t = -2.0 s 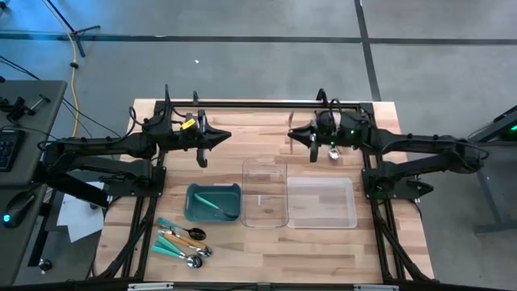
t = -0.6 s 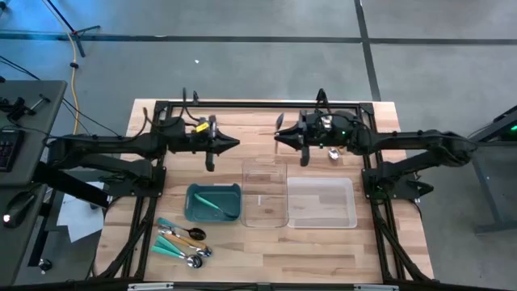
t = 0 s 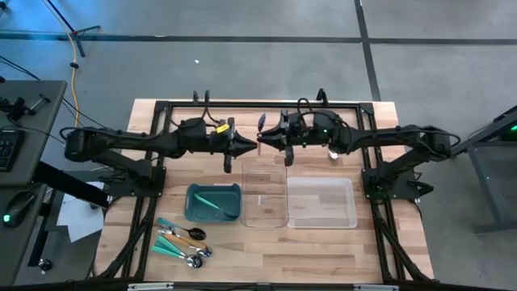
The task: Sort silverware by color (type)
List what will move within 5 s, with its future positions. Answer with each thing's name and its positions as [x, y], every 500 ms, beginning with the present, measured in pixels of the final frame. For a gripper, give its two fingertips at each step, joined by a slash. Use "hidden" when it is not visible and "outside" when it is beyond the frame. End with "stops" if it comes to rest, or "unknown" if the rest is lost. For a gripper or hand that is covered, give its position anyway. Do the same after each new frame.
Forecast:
wooden-handled spoon: [260, 134] [260, 134] [261, 134] [261, 133] [249, 135] [255, 157] [266, 183] [271, 198] [269, 197] stops
robot's left gripper: [257, 144]/[257, 146] [258, 141]/[258, 150] [269, 146]/[269, 153] [268, 145]/[268, 148] [253, 145]/[253, 148] [256, 157]/[256, 159] [262, 178]/[261, 180] [259, 181]/[257, 182] [258, 181]/[254, 184] [260, 175]/[256, 179] [264, 163]/[264, 164]
robot's right gripper: [258, 137]/[258, 136] [258, 136]/[258, 135] [258, 136]/[258, 135] [259, 137]/[259, 133] [284, 138]/[286, 128] [299, 122]/[302, 112] [301, 123]/[306, 113] [302, 125]/[307, 116] [304, 121]/[309, 112] stops

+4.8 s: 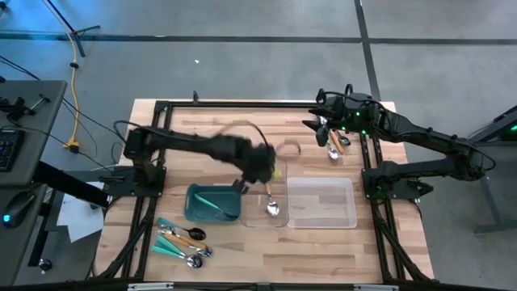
robot's left gripper: [263, 173]/[260, 177] [263, 147]/[263, 147] [242, 140]/[242, 140] stops
robot's right gripper: [304, 121]/[309, 112] [303, 124]/[308, 115] [298, 132]/[299, 121] [298, 140]/[298, 138] [292, 142]/[292, 142] [292, 142]/[292, 142] [292, 142]/[292, 142] [292, 143]/[292, 143] [293, 139]/[293, 139] [322, 144]/[322, 144] [328, 144]/[329, 144]

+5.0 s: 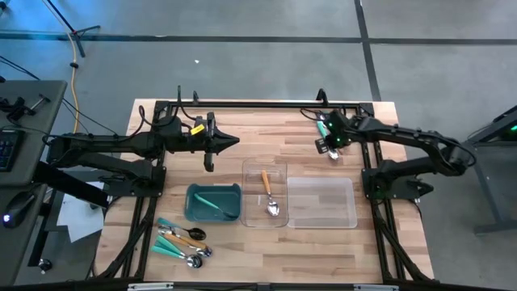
green-handled spoon: [327, 140] [327, 140] [327, 140] [325, 141] [324, 141] [314, 131] [293, 132] [286, 137] stops
robot's right gripper: [328, 144]/[329, 144] [327, 144]/[335, 141] [325, 147]/[333, 144] [327, 147]/[328, 147] [328, 147]/[328, 147] [316, 136]/[317, 136] [293, 135]/[293, 135] [284, 143]/[284, 143] stops

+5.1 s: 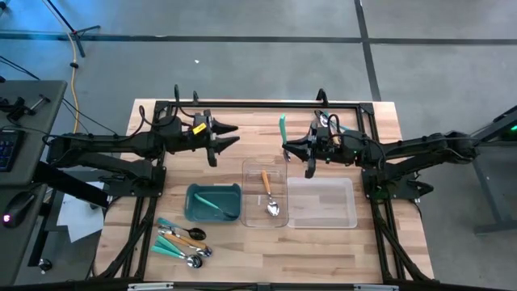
green-handled spoon: [284, 138] [284, 138] [284, 140] [284, 140] [284, 140] [284, 140] [284, 139] [278, 139] [252, 143] [229, 142] [223, 140]
robot's left gripper: [238, 128]/[240, 137] [238, 127]/[240, 138] [262, 130]/[263, 140] [285, 129]/[286, 141] [287, 132]/[287, 139] [287, 133]/[287, 135] [287, 133]/[287, 136] [285, 134]/[285, 136] [256, 141]/[256, 143] [226, 135]/[226, 137] [225, 135]/[226, 137]
robot's right gripper: [283, 144]/[283, 144] [283, 145]/[283, 144] [283, 146]/[283, 146] [283, 146]/[283, 146] [283, 147]/[283, 147] [283, 147]/[283, 146] [282, 151]/[283, 146] [293, 154]/[295, 142] [315, 146]/[318, 135] [307, 151]/[309, 138] [301, 158]/[300, 147]

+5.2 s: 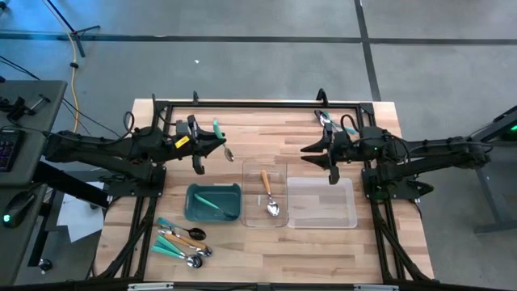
green-handled spoon: [223, 140] [223, 140] [221, 152] [218, 175] [218, 189] [219, 196] [220, 204] stops
robot's left gripper: [225, 135]/[226, 137] [225, 135]/[226, 138] [226, 149]/[226, 151] [217, 177]/[217, 179] [223, 194]/[222, 196] [223, 198]/[222, 201] [222, 200]/[221, 204] [222, 201]/[220, 206] [222, 200]/[219, 209] [222, 200]/[218, 210] [224, 177]/[223, 188]
robot's right gripper: [301, 156]/[301, 151] [301, 157]/[301, 157] [301, 159]/[301, 159] stops

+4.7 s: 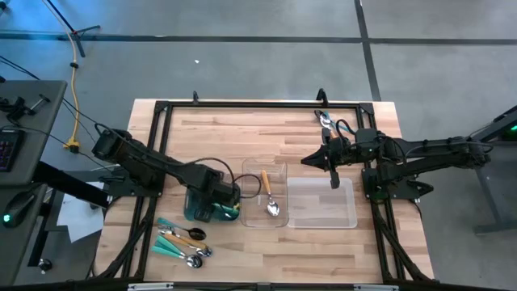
robot's left gripper: [215, 195]/[211, 205] [230, 152]/[230, 165] [226, 135]/[227, 147] [232, 144]/[233, 155] [232, 147]/[233, 151] [233, 150]/[233, 150] [233, 150]/[233, 150] [233, 150]/[233, 150] [227, 165]/[227, 165] [189, 232]/[189, 232] [173, 261]/[173, 261]

